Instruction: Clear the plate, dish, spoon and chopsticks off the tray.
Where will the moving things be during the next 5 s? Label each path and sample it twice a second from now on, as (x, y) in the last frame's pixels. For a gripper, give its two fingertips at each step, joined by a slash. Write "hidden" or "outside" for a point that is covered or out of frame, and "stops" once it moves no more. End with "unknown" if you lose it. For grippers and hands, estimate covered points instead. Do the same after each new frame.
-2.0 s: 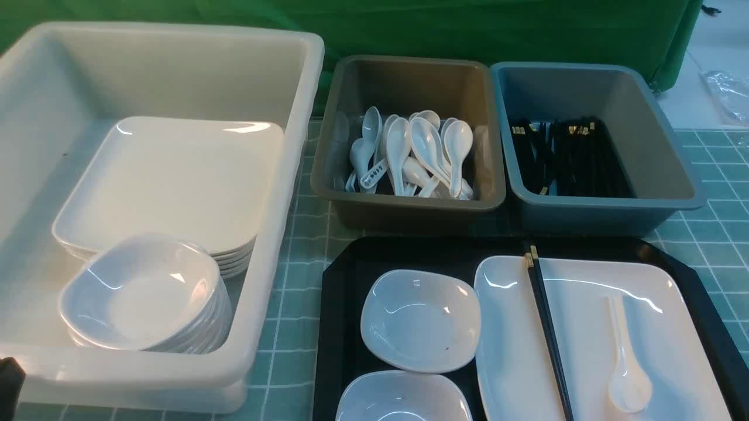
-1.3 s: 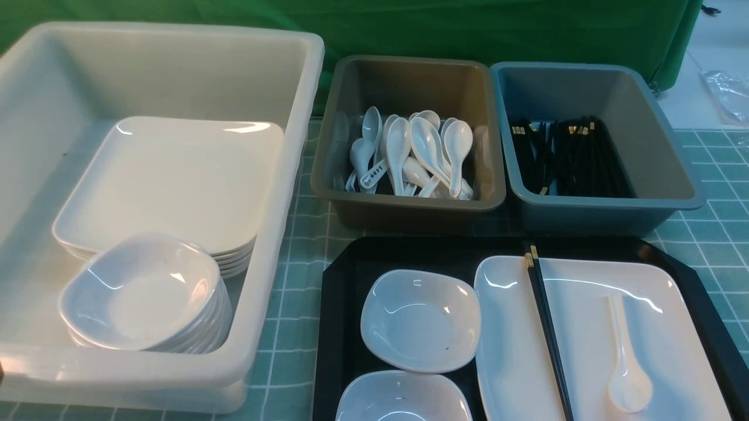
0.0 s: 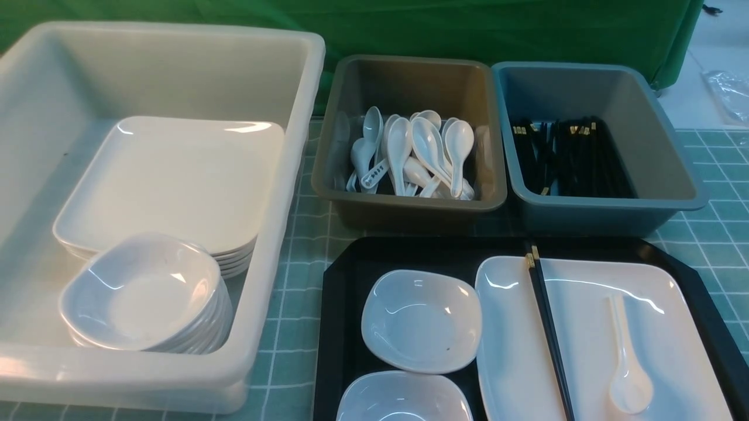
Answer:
black chopsticks with gold ends: (551, 337) (551, 337) (551, 337) (562, 339) (607, 215) (602, 122) (587, 135) (578, 156) stops
white soup spoon: (626, 357) (626, 357) (626, 357) (626, 357) (638, 363) (635, 361) (633, 358) (632, 358) (640, 363) (585, 272) (453, 103)
robot's left gripper: outside (31, 296)/(34, 295) (97, 331)/(99, 331) (97, 333)/(99, 333) (101, 322)/(103, 322) (103, 324)/(104, 325) (105, 338)/(107, 338) (107, 331)/(109, 331) (107, 320)/(109, 320) stops
robot's right gripper: outside outside (559, 305)/(600, 292) (535, 318)/(551, 312) (576, 223)/(589, 219) (594, 44)/(606, 44) (584, 97)/(613, 98) (650, 253)/(677, 252) (602, 325)/(643, 322) (563, 193)/(570, 192) (440, 48)/(460, 47)

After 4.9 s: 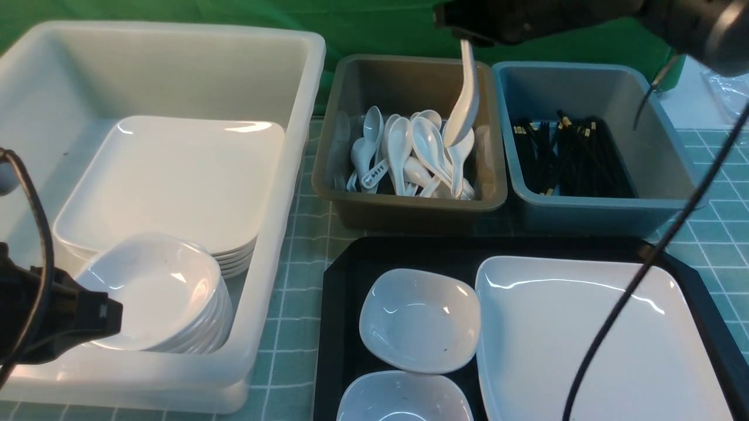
white soup spoon: (463, 92) (411, 145) stops
small white dish: (404, 414) (404, 414) (404, 414) (404, 414) (407, 414) (421, 412) (302, 354) (183, 297) (124, 275) (135, 283) (142, 288)
robot's left gripper: (108, 316)/(110, 316) (166, 298)/(166, 298) (363, 357)/(364, 357) (368, 361)/(396, 384) (368, 371)/(407, 401) (370, 401)/(381, 409) (361, 321)/(363, 322) (67, 183)/(69, 183) (47, 263)/(68, 258) (9, 110)/(68, 102) (371, 245)/(373, 246)
robot's right gripper: (451, 33)/(463, 32) (502, 65)/(523, 60) (679, 140)/(682, 139) outside outside outside outside outside outside stops

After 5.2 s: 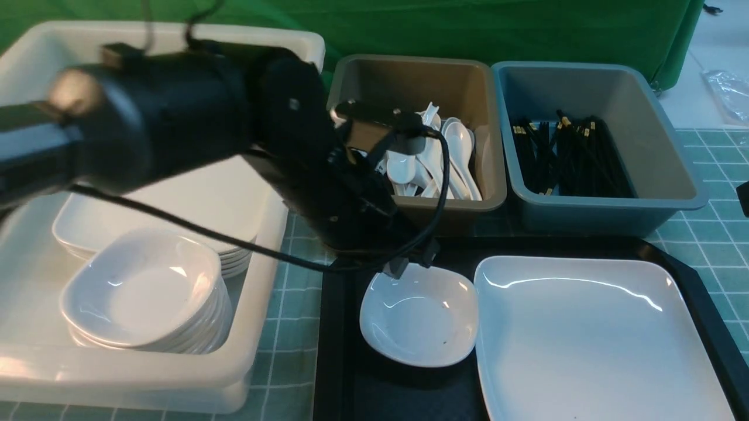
small white dish: (419, 315) (419, 315) (419, 318) (307, 295) (196, 271) (148, 267) (143, 275) (138, 283) stops
white square plate: (600, 350) (600, 350) (600, 350) (600, 350) (600, 350) (600, 350) (600, 350) (600, 350) (600, 347) (575, 337) (487, 339)
robot's left gripper: (386, 262)/(399, 268) (375, 259)/(411, 282) (381, 286)/(396, 294) (334, 161)/(336, 162) (84, 216)/(87, 216) (30, 259)/(79, 244) (221, 179)/(225, 178) (456, 361)/(492, 374) (485, 403)/(523, 417) (446, 350)/(450, 351) (356, 391)/(360, 392)
robot's right gripper: outside outside outside outside (745, 168)/outside (741, 162)/outside (738, 158)/outside (739, 167)/outside (741, 180)/outside outside outside

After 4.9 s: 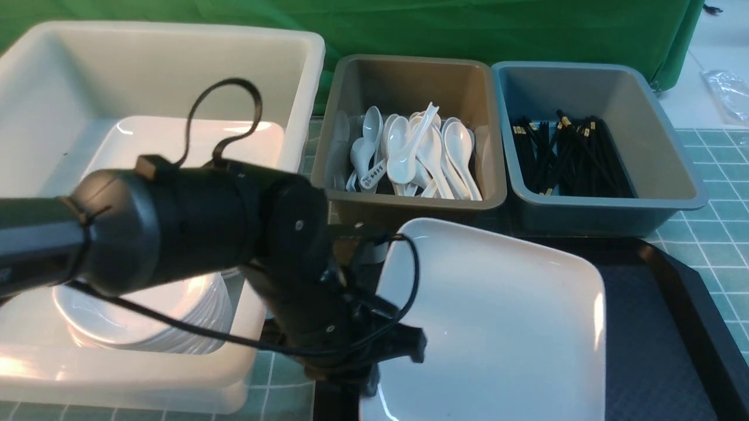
white square plate: (488, 339) (482, 340) (475, 341) (476, 339) (486, 332) (496, 324) (501, 270) (415, 113) (207, 58) (166, 118) (168, 145)
robot's left gripper: (370, 382)/(374, 383) (351, 399)/(356, 400) (351, 399)/(355, 400) (350, 400)/(355, 401) (342, 408)/(353, 410) (338, 322)/(386, 333) (369, 202)/(371, 202) (4, 126)/(5, 125) outside outside outside
robot's right gripper: outside (649, 271)/(690, 262) (579, 286)/(610, 287) (547, 310)/(559, 311) (560, 283)/(565, 282) (578, 252)/(580, 251) (586, 232)/(589, 232) (546, 15)/(549, 15) outside (257, 71)/(261, 71) (249, 84)/(271, 85)

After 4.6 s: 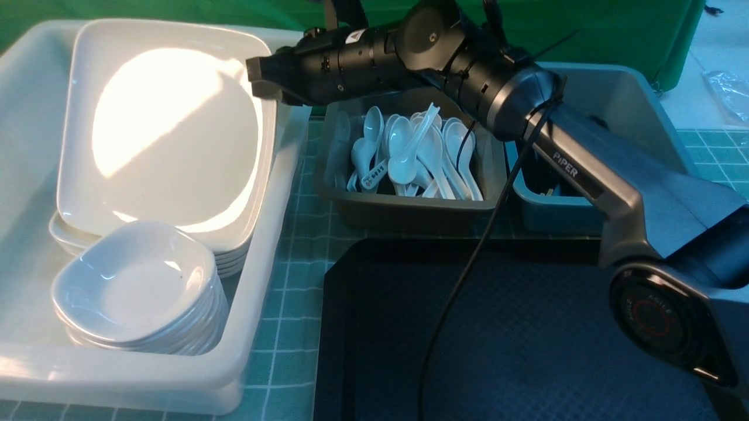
white square plate: (167, 134) (168, 148) (168, 162) (157, 177) (160, 181) stops
robot's left gripper: outside outside outside outside outside (74, 212)/(75, 212) (132, 215)/(133, 215) (51, 188)/(53, 188) outside outside outside
robot's right gripper: (259, 82)/(263, 82) (249, 89)/(272, 90) (264, 129)/(286, 130) (309, 115)/(332, 112) outside outside outside outside outside stops

